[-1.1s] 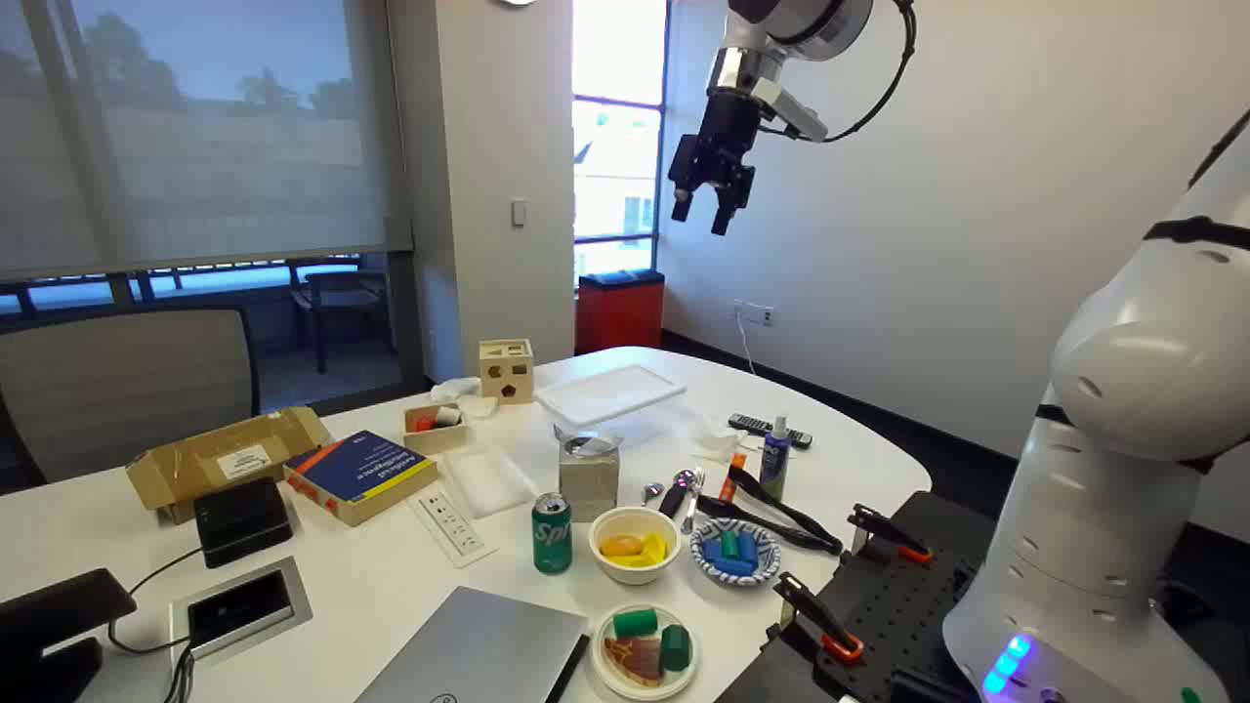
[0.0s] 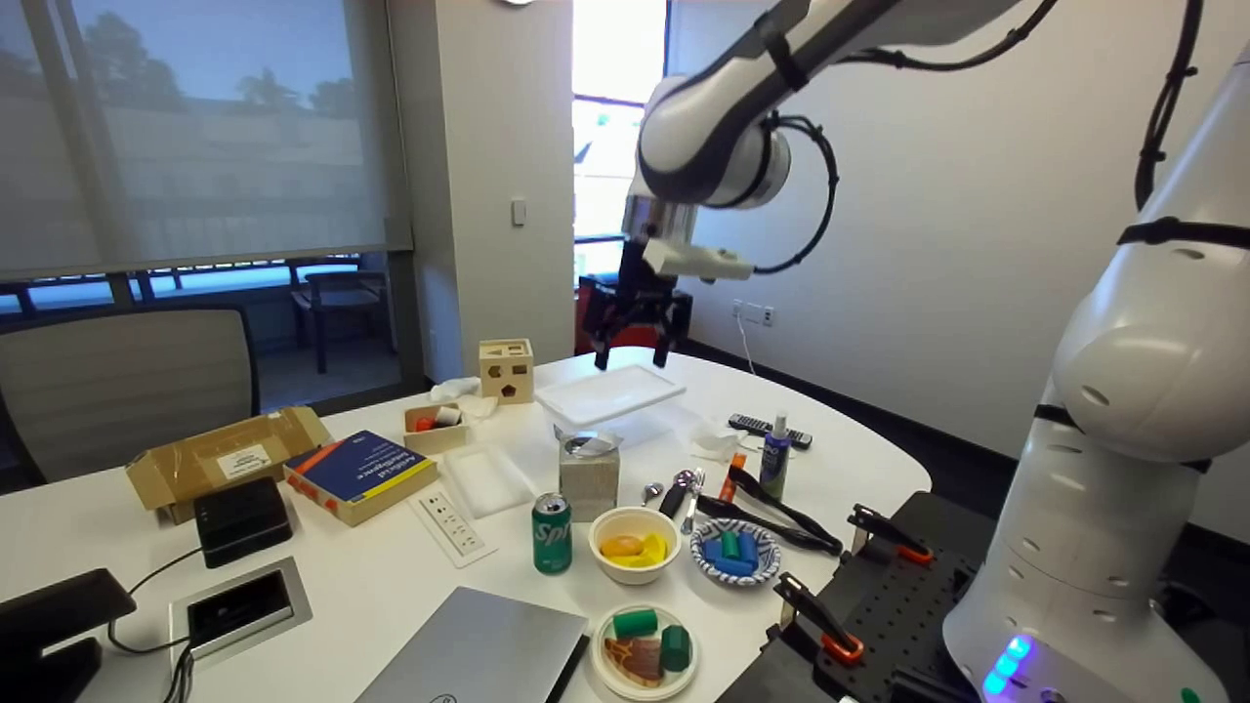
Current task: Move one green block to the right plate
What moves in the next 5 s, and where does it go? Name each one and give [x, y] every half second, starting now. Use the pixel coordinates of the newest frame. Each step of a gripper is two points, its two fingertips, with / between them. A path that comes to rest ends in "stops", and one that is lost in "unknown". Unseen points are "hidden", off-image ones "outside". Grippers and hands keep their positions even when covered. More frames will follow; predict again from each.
gripper: [655, 364]/[602, 366] [695, 496]/[630, 500] [689, 554]/[626, 546] [658, 591]/[597, 585] [651, 598]/[593, 600] [655, 599]/[599, 604] [669, 609]/[612, 615] [659, 603]/[604, 609] [660, 612]/[605, 619] [660, 614]/[615, 620] [653, 613]/[615, 618]

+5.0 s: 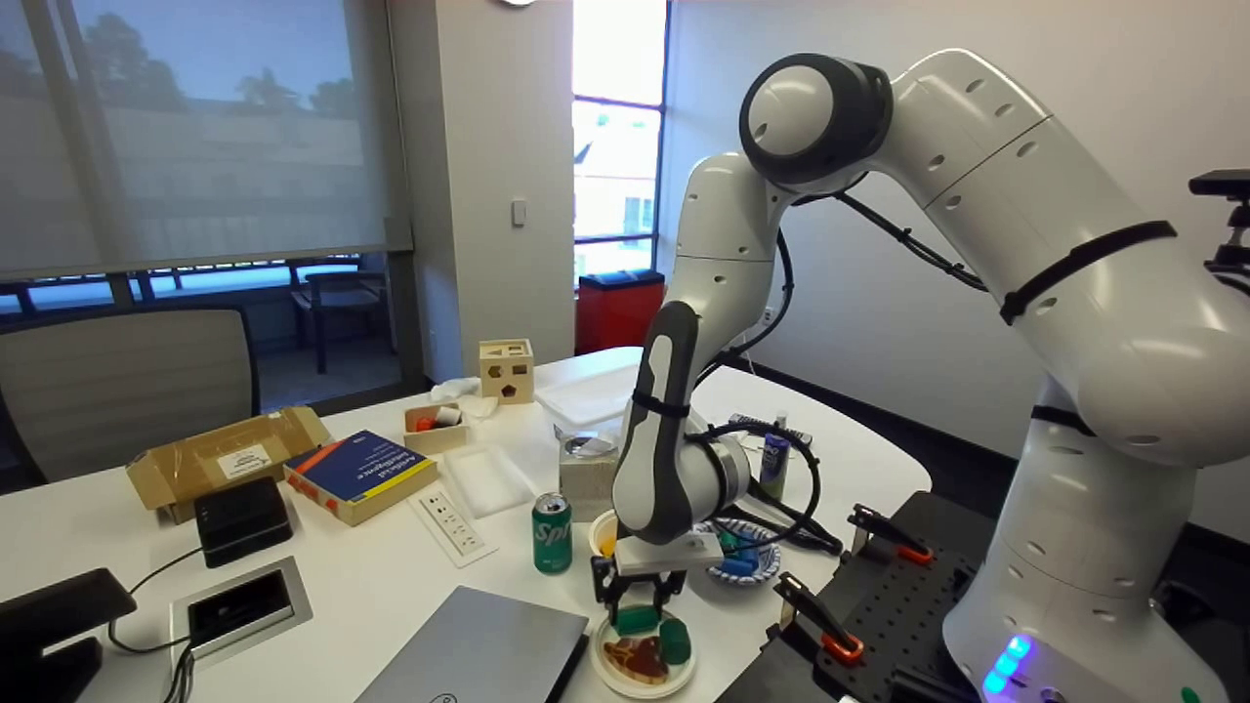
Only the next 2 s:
green cylinder block: [637, 619] [668, 576] [718, 537] [731, 533] [719, 547]
gripper: [653, 613]/[615, 618] [679, 575]/[641, 577] [749, 530]/[711, 530] [762, 521]/[725, 520] [767, 521]/[714, 519]

